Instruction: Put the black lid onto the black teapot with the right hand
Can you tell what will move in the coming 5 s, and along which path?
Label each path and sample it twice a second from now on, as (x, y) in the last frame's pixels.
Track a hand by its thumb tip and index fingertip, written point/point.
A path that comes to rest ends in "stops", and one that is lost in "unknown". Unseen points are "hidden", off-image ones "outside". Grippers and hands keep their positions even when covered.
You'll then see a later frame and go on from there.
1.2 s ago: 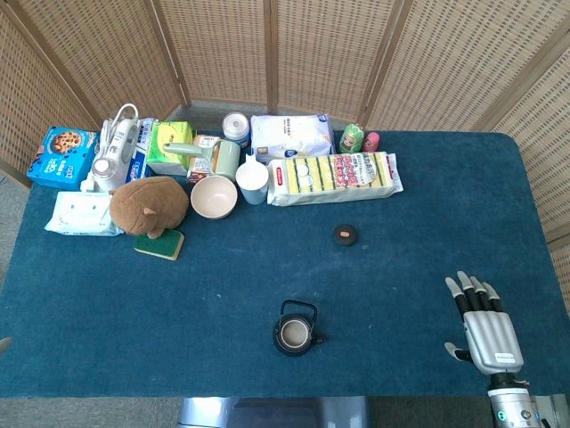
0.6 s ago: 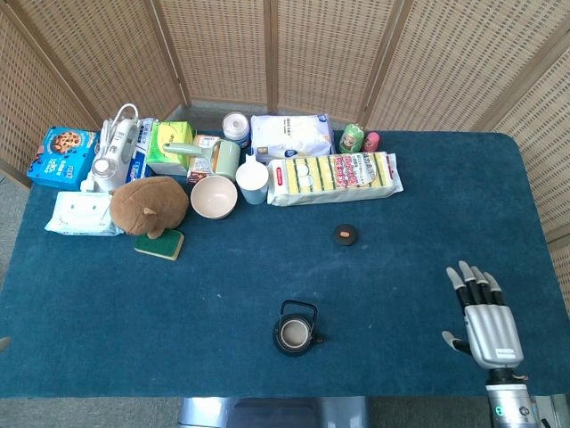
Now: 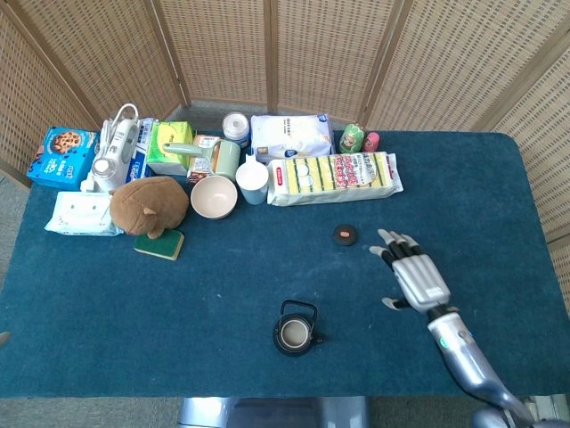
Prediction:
black teapot lid: (346, 235) (346, 235) (346, 235) (346, 235) (346, 235) (346, 235) (342, 238) (334, 247) (321, 284) (307, 321) (297, 336)
right robot hand: (384, 300)/(371, 249) (355, 267)/(347, 224) (348, 257)/(343, 218) (346, 252)/(344, 217) (346, 250)/(344, 222) (347, 249)/(345, 223) (344, 251)/(342, 225) (339, 260)/(333, 232) (329, 297)/(316, 269) (318, 333)/(298, 306) (309, 348)/(287, 322)

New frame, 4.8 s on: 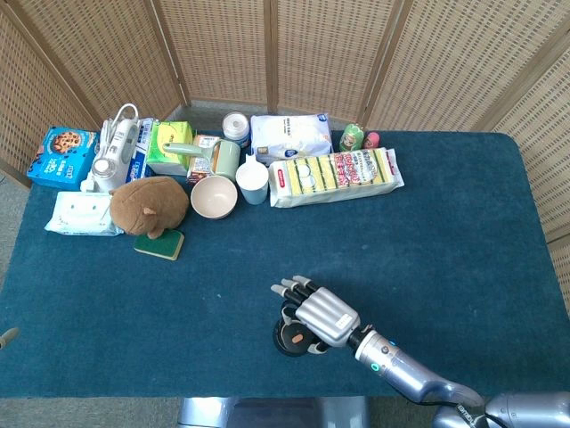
right robot hand: (309, 349)/(288, 322) (308, 346)/(287, 322) (309, 345)/(289, 320) (310, 342)/(290, 318) (313, 344)/(293, 320) (313, 342)/(292, 317) (313, 340)/(292, 314) (305, 340)/(282, 314) (309, 338)/(286, 312) (308, 337)/(284, 310) (319, 315)/(284, 264)

